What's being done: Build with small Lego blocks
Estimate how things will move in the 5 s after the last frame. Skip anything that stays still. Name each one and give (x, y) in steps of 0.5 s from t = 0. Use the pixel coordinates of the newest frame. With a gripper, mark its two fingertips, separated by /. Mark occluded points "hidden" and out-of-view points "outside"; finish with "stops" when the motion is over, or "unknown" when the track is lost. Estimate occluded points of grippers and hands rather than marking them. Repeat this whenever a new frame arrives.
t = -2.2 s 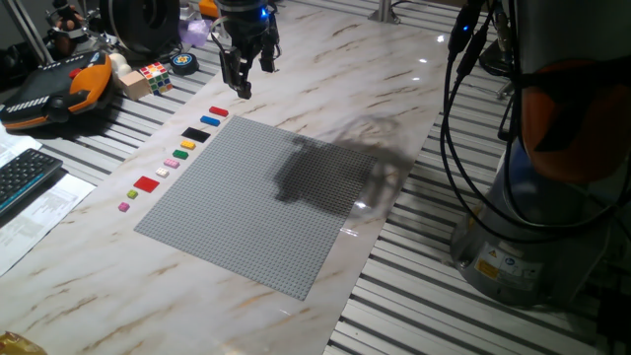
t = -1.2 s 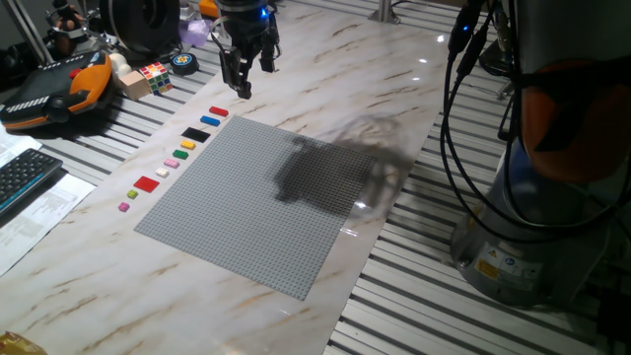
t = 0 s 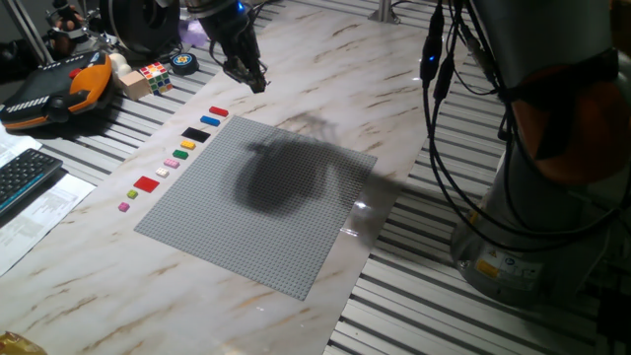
gripper: (258, 88)/(259, 87) (258, 88)/(258, 88) (258, 88)/(258, 88) (258, 88)/(258, 88) (250, 83)/(250, 83) (240, 84)/(240, 84) (233, 83)/(233, 83) (232, 83)/(232, 83) (227, 86)/(227, 86) (219, 89)/(223, 84) (220, 97)/(225, 91)

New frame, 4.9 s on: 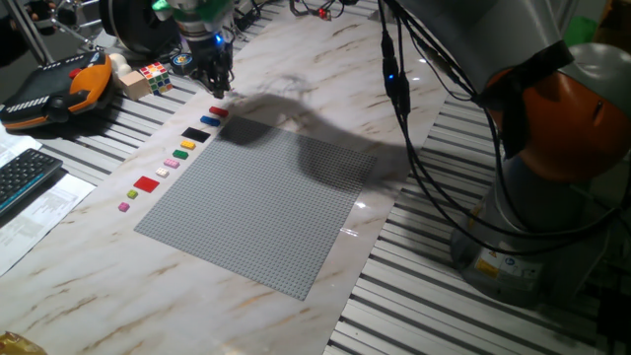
gripper: (220, 95)/(225, 90) (219, 99)/(224, 93) (218, 98)/(223, 92) (218, 99)/(223, 93) (218, 99)/(223, 93) (218, 99)/(224, 93) (215, 100)/(221, 93) (215, 104)/(222, 97) (216, 110)/(222, 103) stops

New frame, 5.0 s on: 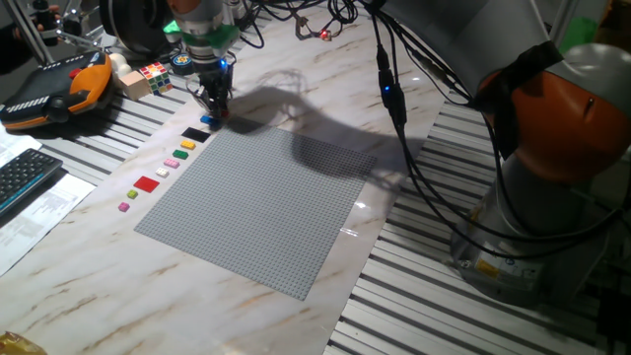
red rectangular Lego brick: (219, 111) (219, 113) (220, 113) (224, 111) (227, 110) (230, 107) (230, 106) (230, 106) (227, 113) (217, 130) (220, 146)
gripper: (217, 114)/(223, 108) (217, 114)/(223, 108) (218, 114)/(221, 110) (218, 109)/(221, 105) (225, 109)/(229, 106) (228, 109)/(232, 105) (227, 108)/(231, 105) (227, 108)/(231, 105) (224, 113)/(228, 110) (215, 132)/(219, 129) (217, 147)/(221, 144)

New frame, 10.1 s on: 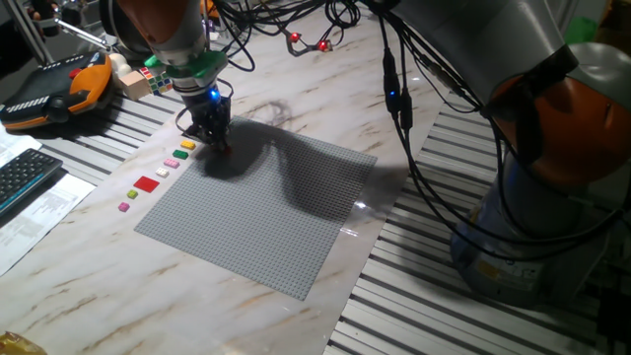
gripper: (219, 148)/(222, 145) (220, 147)/(221, 147) (220, 148)/(220, 148) (220, 143)/(220, 143) (211, 136)/(218, 127) (202, 123)/(210, 115) (201, 122)/(208, 114) (204, 122)/(210, 114) stops

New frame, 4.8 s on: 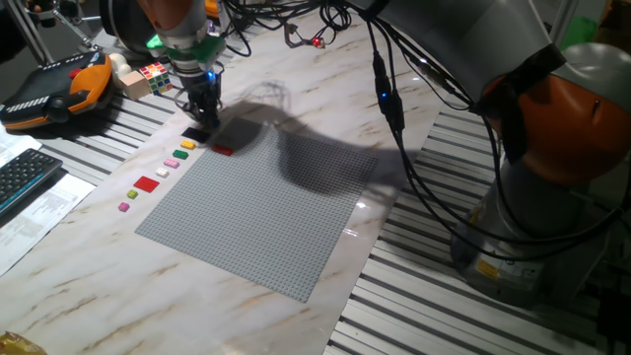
gripper: (208, 124)/(213, 118) (209, 123)/(212, 119) (207, 119)/(207, 119) (207, 118)/(207, 118) (205, 123)/(208, 120) (206, 125)/(208, 122) (206, 129)/(208, 127) (205, 131)/(207, 128) (202, 131)/(204, 128) stops

